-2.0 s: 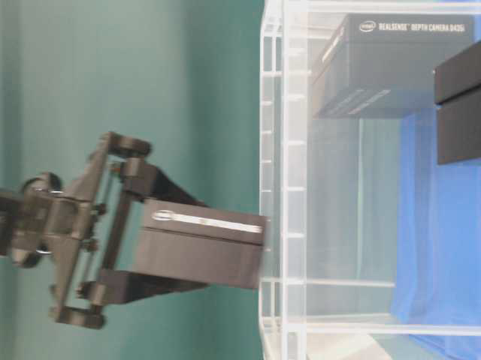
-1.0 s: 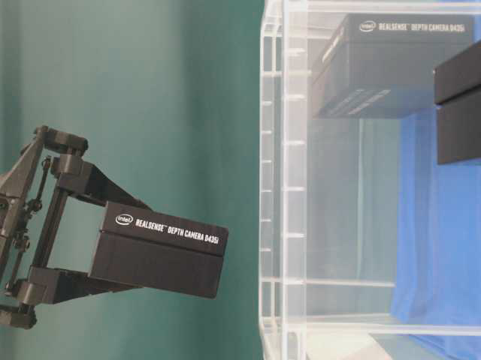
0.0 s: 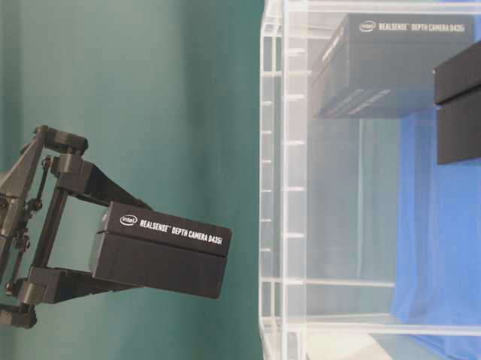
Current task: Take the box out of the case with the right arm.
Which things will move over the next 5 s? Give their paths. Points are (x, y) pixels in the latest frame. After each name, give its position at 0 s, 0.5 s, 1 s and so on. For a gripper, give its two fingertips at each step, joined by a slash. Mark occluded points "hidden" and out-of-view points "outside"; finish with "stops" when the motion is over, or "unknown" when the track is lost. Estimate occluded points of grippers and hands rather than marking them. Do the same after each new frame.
black RealSense camera box: (161, 250) (160, 252) (159, 260) (135, 272) (93, 286) (104, 292) (130, 297) (234, 304) (396, 315) (463, 316) (465, 312)
robot's right gripper: (130, 278)/(149, 215) (130, 279)/(148, 216) (127, 282)/(146, 216) (101, 297)/(125, 218) (43, 312)/(81, 199) (41, 312)/(80, 198) (42, 312)/(81, 198) (156, 340)/(184, 222) outside/(342, 240) outside outside

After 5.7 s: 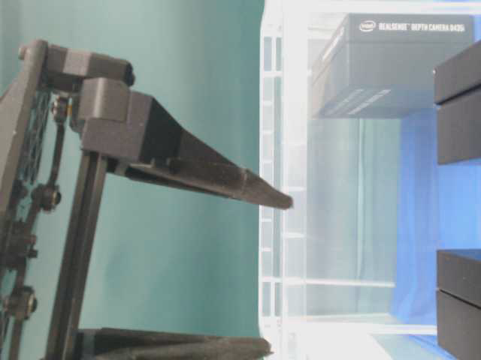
robot's right gripper: (233, 344)/(260, 193) (237, 244)/(245, 99) outside outside outside outside (214, 7)/outside (214, 110)/(232, 33) (217, 114)/(234, 36) stops

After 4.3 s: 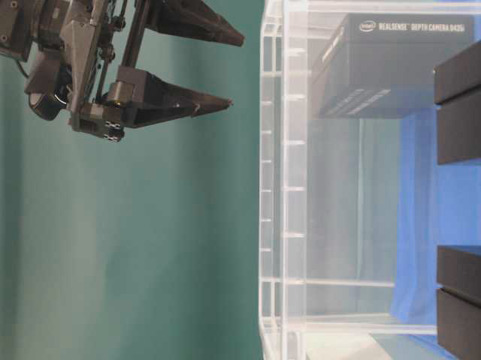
black RealSense camera box: (391, 66) (391, 66) (391, 66) (391, 66) (391, 66) (391, 66) (391, 66) (391, 71) (391, 71) (391, 70) (368, 70)
robot's right gripper: (218, 114)/(235, 36) (218, 115)/(235, 36) (218, 115)/(236, 36) (218, 115)/(235, 36) (223, 115)/(239, 36) (250, 119)/(261, 39) (304, 120)/(308, 40) (339, 129)/(342, 49) (340, 131)/(345, 53) (341, 119)/(344, 57) (311, 114)/(313, 52)

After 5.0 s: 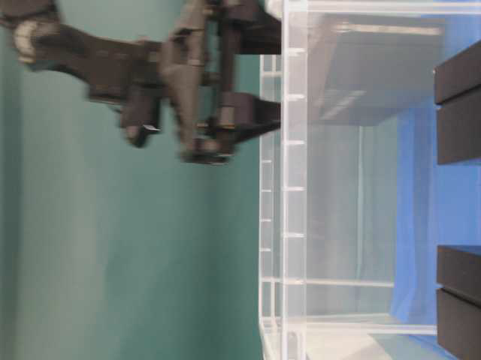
black RealSense camera box: (367, 70) (291, 67) (215, 65) (153, 63) (153, 63) (153, 62) (151, 59) (138, 40) (111, 8) (102, 2) (196, 1)
robot's right gripper: (305, 114)/(308, 52) (166, 105)/(172, 43) (111, 105)/(119, 43) (109, 104)/(117, 41) (109, 104)/(117, 41) (109, 104)/(117, 41) (108, 105)/(116, 41) (90, 88)/(100, 15) (31, 2)/outside outside outside

